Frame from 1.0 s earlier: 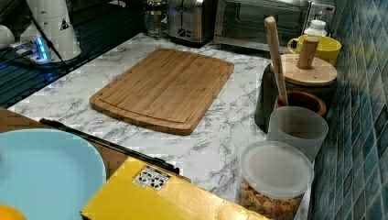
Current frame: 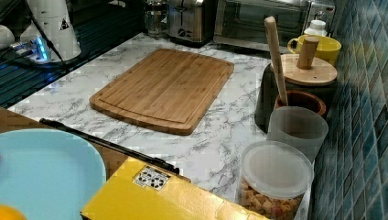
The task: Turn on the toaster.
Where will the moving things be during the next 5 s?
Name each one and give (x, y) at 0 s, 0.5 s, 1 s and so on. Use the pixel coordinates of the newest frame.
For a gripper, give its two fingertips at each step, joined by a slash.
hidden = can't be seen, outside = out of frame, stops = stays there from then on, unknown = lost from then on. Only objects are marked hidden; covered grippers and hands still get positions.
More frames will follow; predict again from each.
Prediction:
black toaster lever: (180, 9) (180, 9) (180, 9) (180, 9) (180, 9) (180, 9) (180, 9) (180, 11) (180, 16) (180, 19) (180, 22)
robot gripper: outside outside outside outside outside outside (178, 5)/(182, 5) (178, 10)/(182, 10) (178, 14)/(182, 15) (178, 17)/(182, 18) (178, 21)/(182, 21)

